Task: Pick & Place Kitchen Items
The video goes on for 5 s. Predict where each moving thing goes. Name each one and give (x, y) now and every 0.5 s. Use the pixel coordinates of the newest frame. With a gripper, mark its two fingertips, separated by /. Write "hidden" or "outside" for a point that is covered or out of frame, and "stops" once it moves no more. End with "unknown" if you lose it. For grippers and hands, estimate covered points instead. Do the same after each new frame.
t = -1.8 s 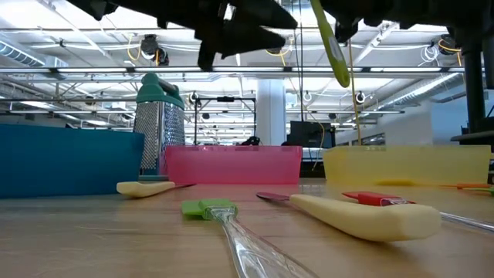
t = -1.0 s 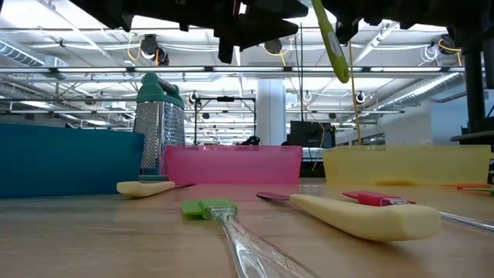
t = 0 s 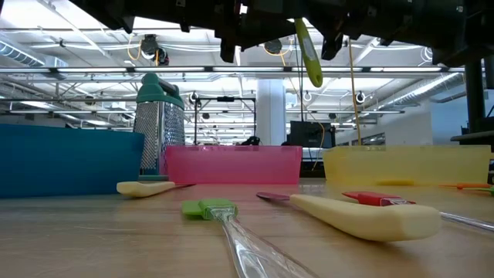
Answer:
green plastic spoon: (302, 28) (293, 23) (289, 28) (287, 36) (244, 41) (190, 45) (124, 68) (73, 99) hidden hidden hidden
robot's left gripper: (298, 25)/(306, 10) (298, 26)/(305, 12) (300, 23)/(303, 18) (299, 31)/(301, 28) (292, 49)/(295, 45) (223, 64)/(225, 59) (133, 85)/(134, 81) (44, 136)/(44, 135) (3, 187)/(3, 187) (3, 188)/(4, 188) outside
robot's right gripper: outside outside outside (271, 1)/(270, 9) (272, 8)/(270, 20) (274, 31)/(272, 41) (276, 44)/(273, 52) stops

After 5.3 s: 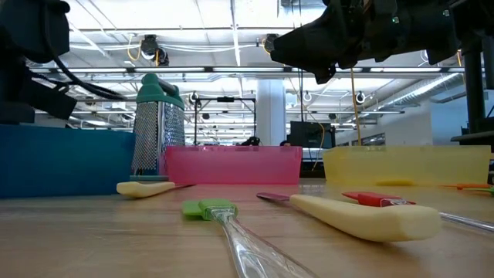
robot's left gripper: outside (27, 165)/(27, 166) (45, 163)/(45, 163) (129, 118)/(129, 118) (194, 28)/(194, 28) (202, 44)/(203, 42) (206, 55)/(207, 53) (208, 63)/(209, 62) (208, 70)/(209, 69) stops
robot's right gripper: (276, 46)/(274, 56) (276, 46)/(274, 56) (276, 46)/(274, 56) (279, 55)/(276, 62) (299, 93)/(297, 96) (383, 130)/(387, 136) (421, 135)/(426, 143) (476, 144)/(490, 152) outside outside outside

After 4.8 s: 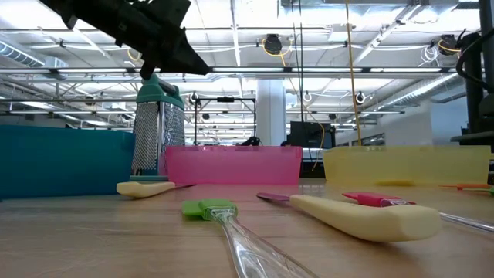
wooden spoon: hidden hidden hidden hidden (425, 127) (364, 62) (333, 43) (321, 44) (317, 45) (307, 35) (287, 47)
yellow plastic bin: (407, 165) (407, 165) (400, 165) (392, 165) (387, 165) stops
orange knife: (468, 186) (468, 186) (448, 185) (429, 184) (413, 183) stops
robot's left gripper: (209, 70)/(210, 69) (209, 70)/(210, 69) (209, 70)/(210, 68) (209, 70)/(210, 68) (214, 73)/(215, 71) (254, 44)/(255, 41) (300, 16)/(301, 12) (298, 58)/(308, 49) (311, 46)/(323, 31) (314, 48)/(327, 35) (309, 57)/(320, 49)
robot's right gripper: outside outside outside (479, 182)/(482, 183) (407, 118)/(408, 120) (345, 39)/(345, 42) (315, 15)/(314, 17) (308, 27)/(307, 30) (305, 33)/(305, 35) (300, 12)/(300, 15) (278, 27)/(278, 29)

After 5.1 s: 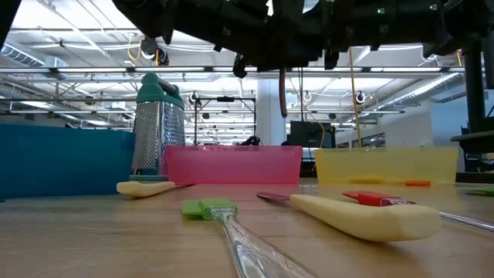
wooden spoon: (283, 51) (290, 56) (292, 60) (291, 59) (272, 54) (223, 42) (140, 57) (68, 106) hidden hidden hidden
robot's left gripper: (308, 59)/(316, 54) (306, 64)/(311, 61) (300, 68)/(305, 66) (300, 67)/(303, 65) (301, 67)/(304, 65) (251, 60)/(253, 59) (136, 86)/(136, 86) (17, 130)/(15, 131) outside outside outside
robot's right gripper: (278, 30)/(278, 32) (283, 39)/(283, 41) (287, 47)/(288, 48) (287, 43)/(288, 45) (286, 42)/(289, 46) (287, 41)/(291, 48) (288, 45)/(292, 51) stops

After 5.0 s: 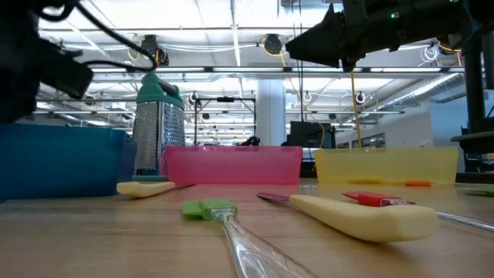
cream-handled knife: hidden hidden hidden hidden (3, 203) (10, 204) (36, 205) (113, 185) (205, 149) (252, 120) (238, 127)
cream-handled knife: (153, 188) (153, 188) (153, 188) (153, 188) (153, 188) (153, 188) (152, 187) (148, 186) (139, 187) stops
robot's left gripper: outside outside outside outside outside outside outside (57, 194)/(59, 193) (200, 153)/(205, 150) (240, 122)/(243, 122) (228, 128)/(230, 130)

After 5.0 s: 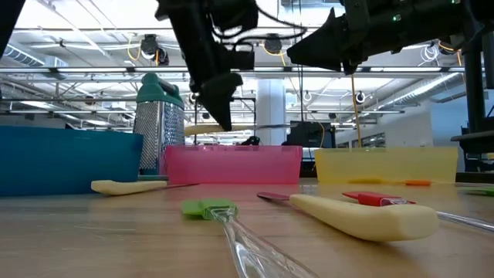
cream-handled knife: (238, 127) (229, 143) (228, 144) hidden hidden hidden hidden hidden hidden hidden hidden
robot's left gripper: (228, 128)/(230, 130) (220, 142)/(222, 143) (221, 144)/(222, 144) (216, 151)/(218, 152) (216, 164)/(217, 165) (209, 170)/(210, 172) (209, 170)/(210, 172) (211, 167)/(215, 170) (229, 139)/(234, 139) (225, 133)/(228, 131) (217, 126)/(222, 124)

